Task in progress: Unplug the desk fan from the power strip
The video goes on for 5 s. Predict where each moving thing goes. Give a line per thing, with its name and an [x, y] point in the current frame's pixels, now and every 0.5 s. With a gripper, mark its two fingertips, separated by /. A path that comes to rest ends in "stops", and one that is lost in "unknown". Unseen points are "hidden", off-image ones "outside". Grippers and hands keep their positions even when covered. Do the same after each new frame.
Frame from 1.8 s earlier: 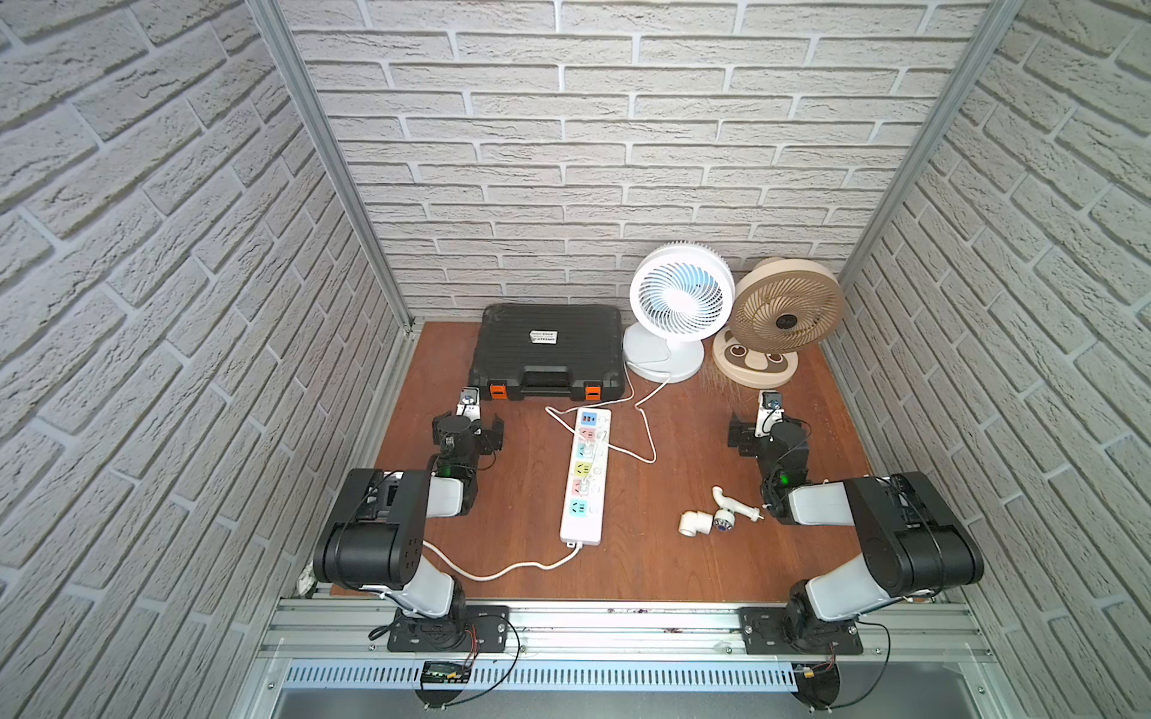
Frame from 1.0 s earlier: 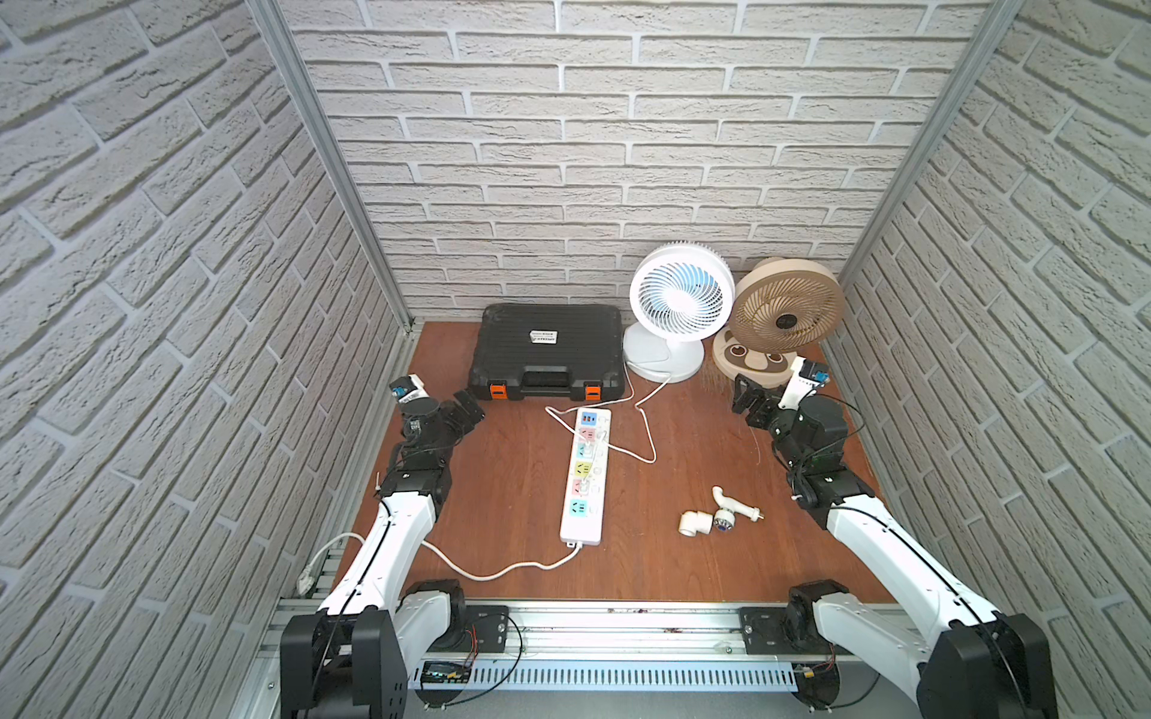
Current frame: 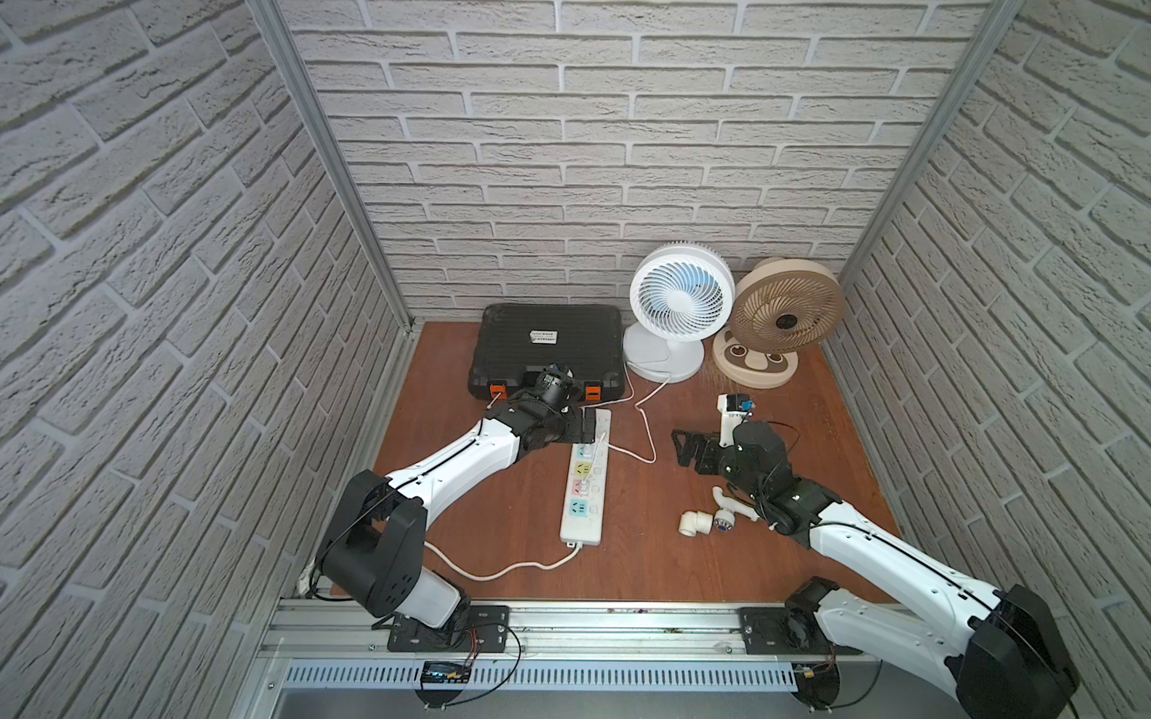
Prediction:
left gripper: [575, 437]/[593, 433] [591, 406]/[611, 403] [587, 412]/[615, 417] [580, 418]/[614, 424] stops
right gripper: [676, 433]/[696, 466] [673, 439]/[688, 472] [667, 448]/[681, 480] [660, 456]/[674, 488] [654, 461]/[668, 493] [627, 477]/[641, 512] [598, 493]/[611, 527] [588, 493]/[599, 527] [586, 487]/[595, 520] [585, 481]/[593, 514] [580, 480]/[590, 514]

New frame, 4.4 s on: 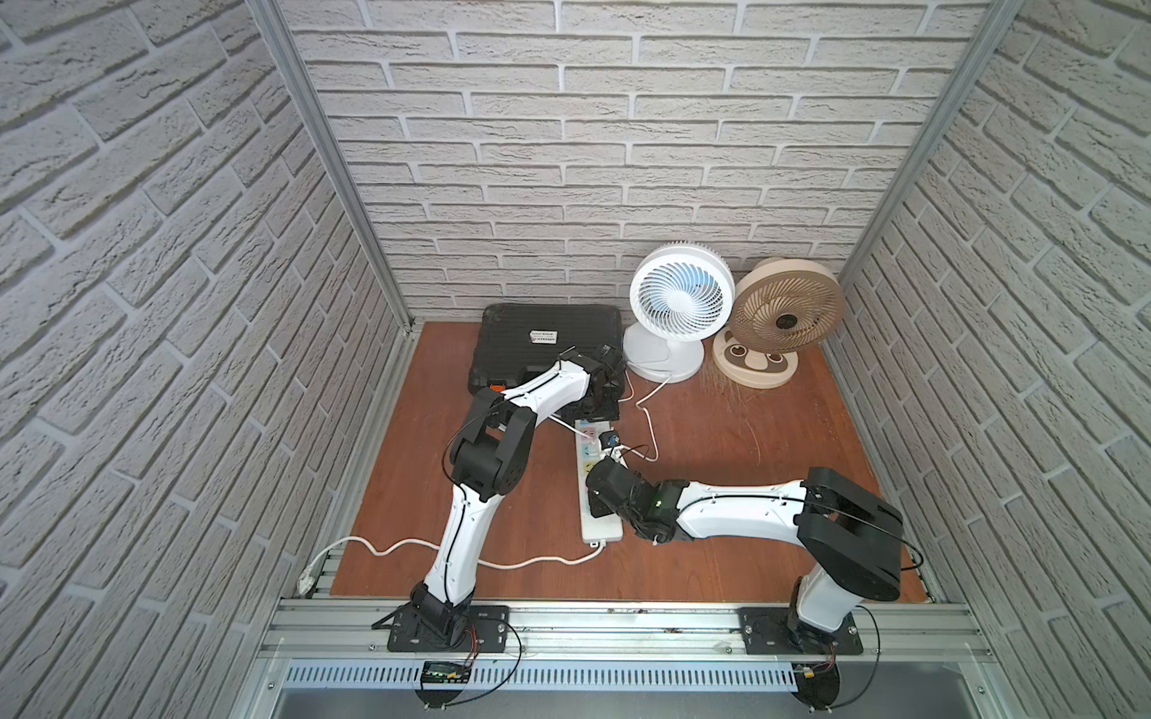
right gripper: [586, 482]/[593, 514] [581, 480]/[591, 514] [567, 483]/[585, 515] [555, 489]/[578, 517] [566, 485]/[582, 516] [569, 483]/[584, 514] [560, 487]/[580, 516] [560, 489]/[580, 516] [570, 485]/[584, 514] [557, 487]/[578, 515] [554, 489]/[577, 516]

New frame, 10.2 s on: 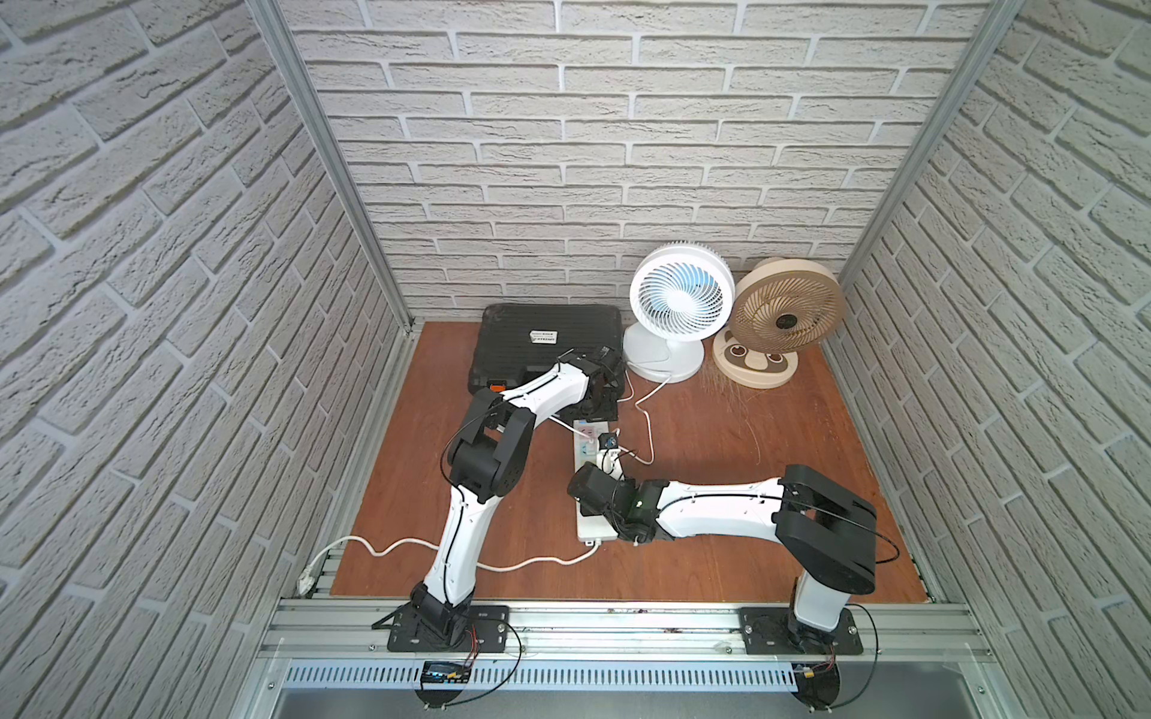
right gripper: [568, 487]/[584, 514] [555, 488]/[576, 513] [542, 493]/[566, 515] [564, 485]/[581, 513] [562, 482]/[580, 511] [539, 493]/[565, 515] [548, 490]/[570, 514] [559, 483]/[579, 511] [548, 485]/[572, 512] [542, 490]/[569, 514] [551, 486]/[574, 512]

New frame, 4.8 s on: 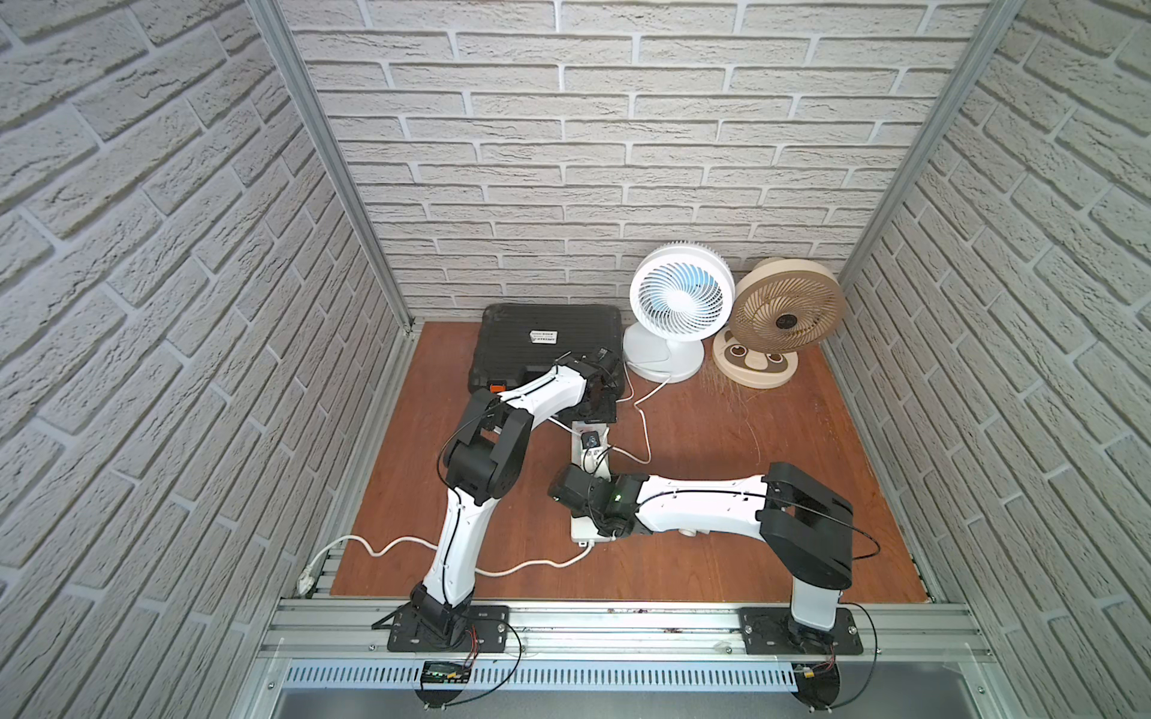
right gripper: [549, 489]/[574, 514] [553, 482]/[575, 510] [543, 484]/[569, 511] [547, 485]/[572, 512] [559, 480]/[578, 510] [540, 485]/[567, 511] [543, 487]/[572, 513] [584, 466]/[607, 496] [651, 445]/[662, 470] [694, 438]/[702, 456] [709, 436]/[721, 452]

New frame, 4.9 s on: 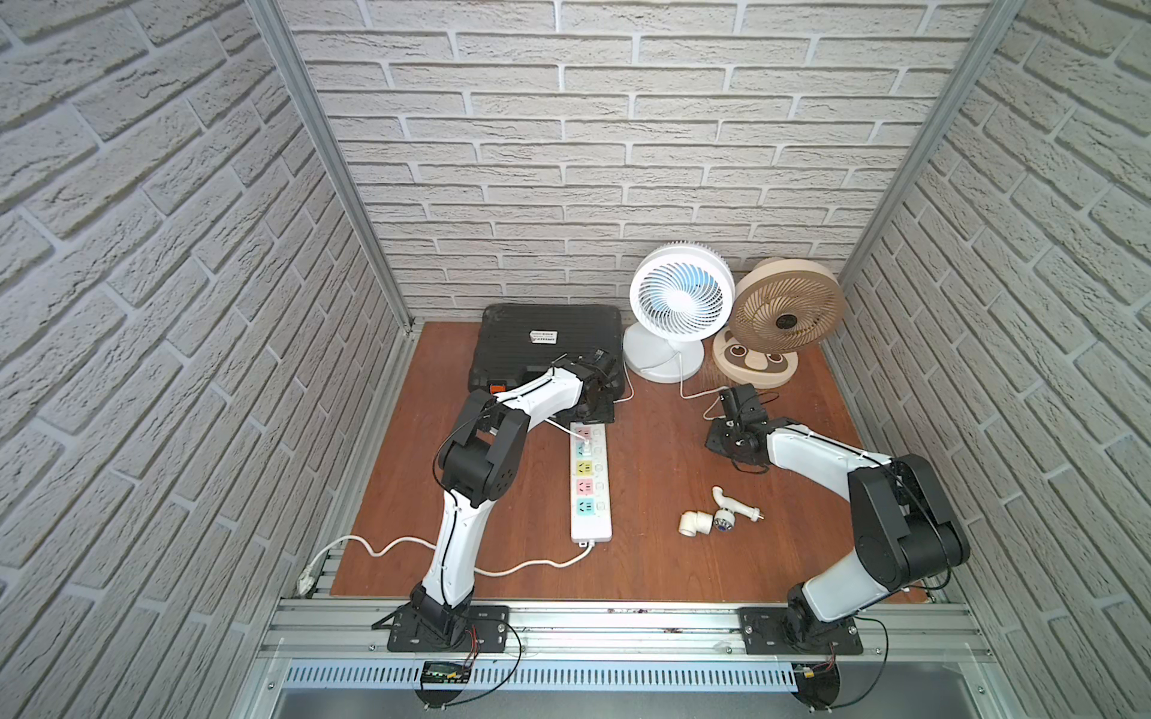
right gripper: [709, 437]/[719, 453] [711, 433]/[728, 448] [684, 434]/[702, 458] [638, 441]/[656, 476] [601, 452]/[623, 488] [584, 455]/[606, 494] [577, 449]/[599, 489] [577, 447]/[596, 486] stops

